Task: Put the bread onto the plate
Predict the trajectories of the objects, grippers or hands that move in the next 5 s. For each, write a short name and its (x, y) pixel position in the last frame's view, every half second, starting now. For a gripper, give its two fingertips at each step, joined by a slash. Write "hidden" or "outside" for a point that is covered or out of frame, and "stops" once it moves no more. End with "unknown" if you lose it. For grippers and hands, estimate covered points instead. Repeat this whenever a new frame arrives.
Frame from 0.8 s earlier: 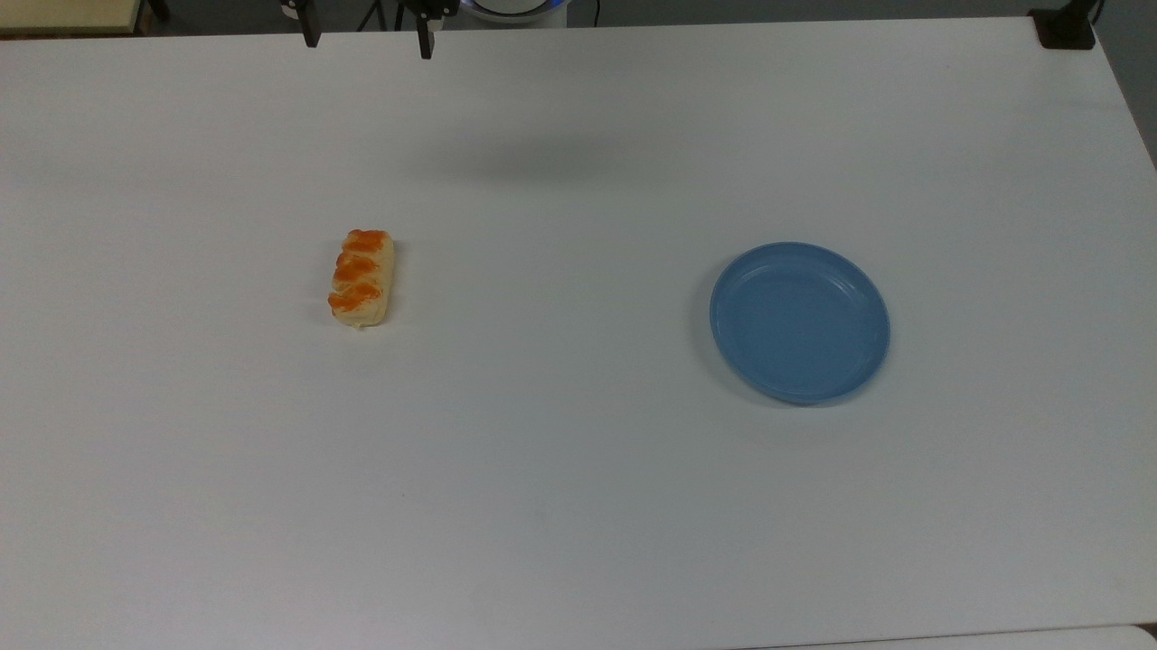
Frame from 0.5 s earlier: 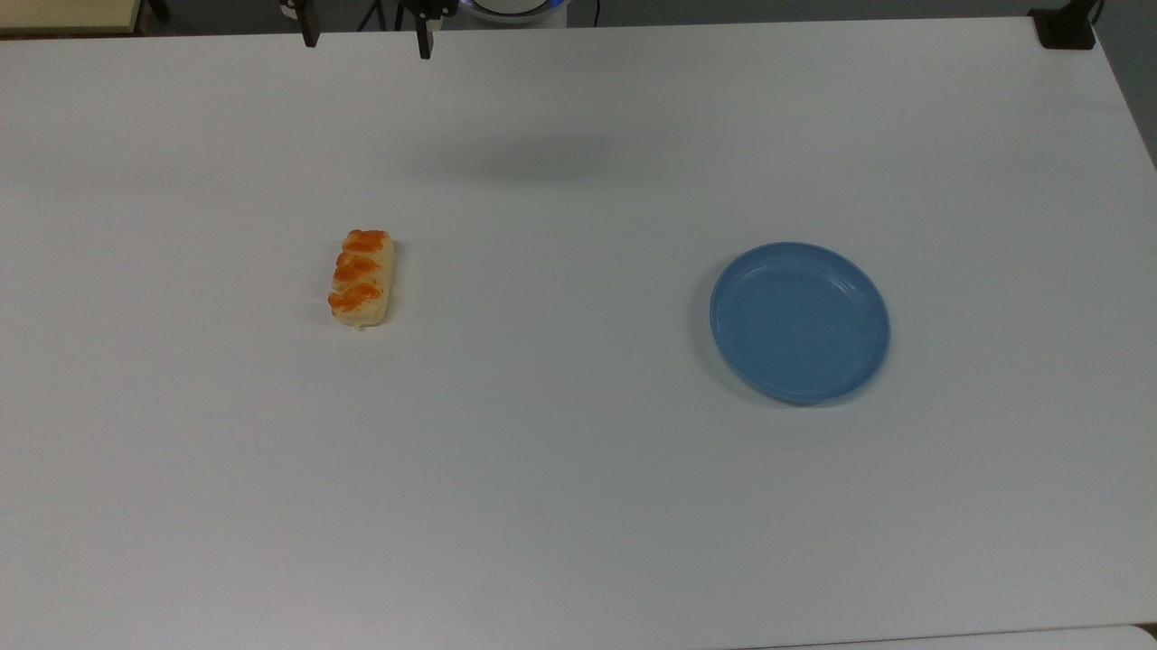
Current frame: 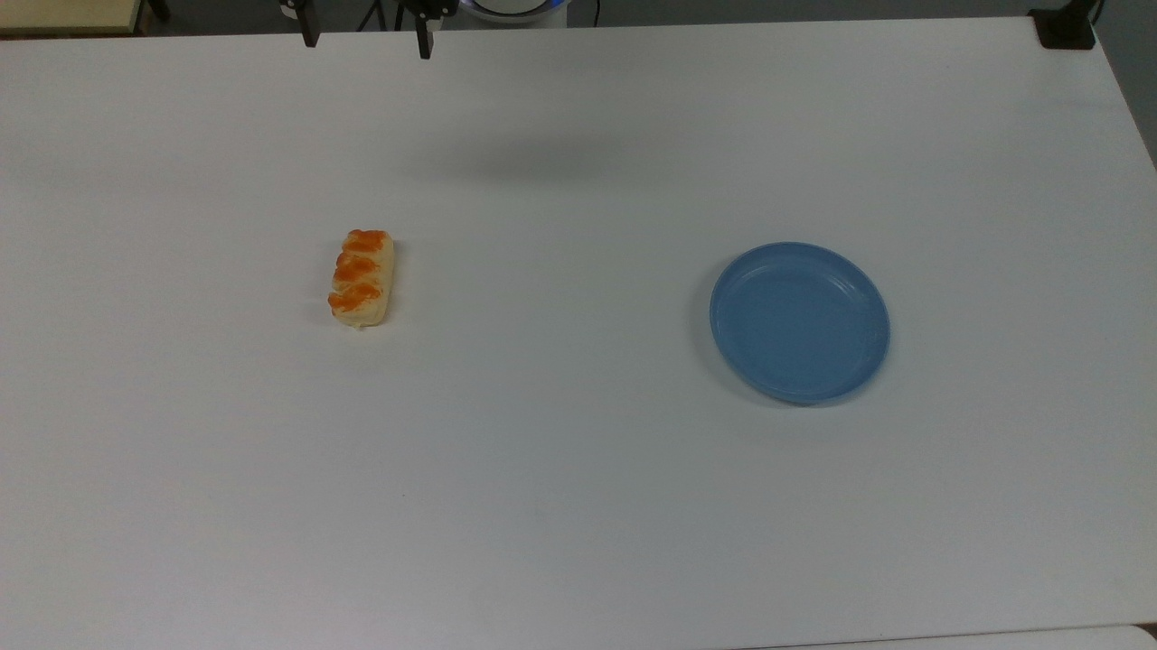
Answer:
toasted bread: (362, 278) (362, 278) (362, 278) (362, 278) (362, 278) (362, 278) (367, 285) (480, 254) (646, 241) (751, 264) (788, 292)
gripper: (319, 44)/(423, 56) (302, 44)/(405, 57) (269, 38)/(372, 48) (258, 86)/(354, 94) (285, 186)/(371, 199) (309, 235)/(387, 250) (341, 289)/(401, 304) (409, 260)/(454, 272) (644, 243)/(690, 256) (725, 283)/(768, 298) (766, 302)/(810, 315)

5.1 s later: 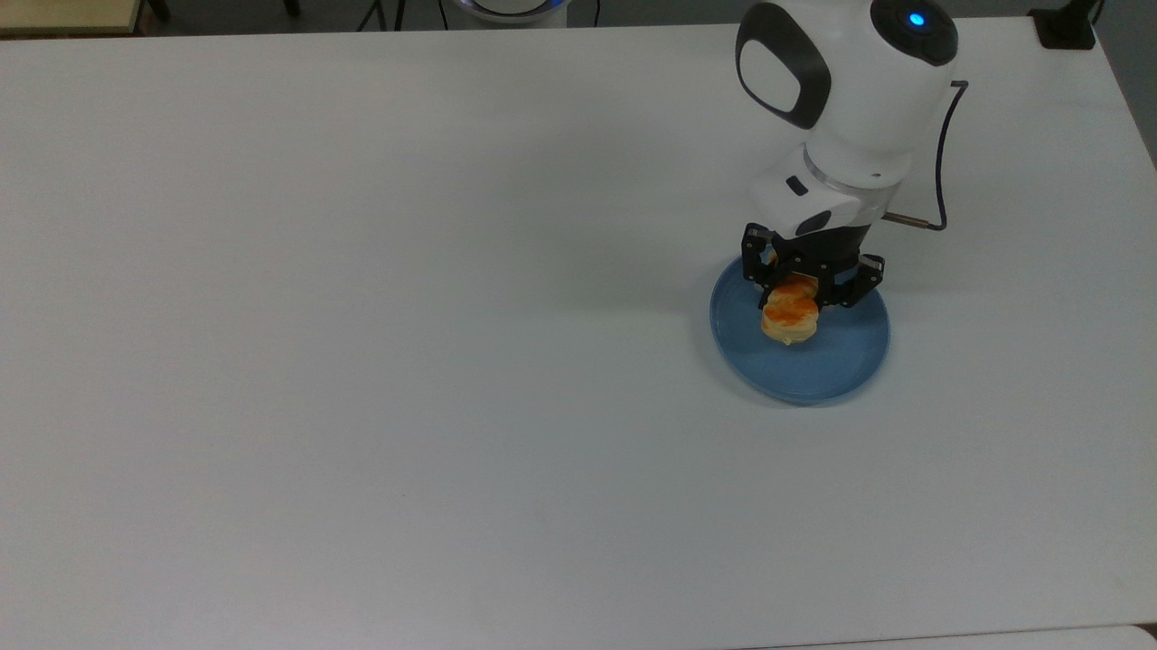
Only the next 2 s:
gripper: (768, 304)/(811, 317) (762, 312)/(822, 329) (755, 306)/(835, 329) (622, 189)/(706, 234) outside/(481, 27)

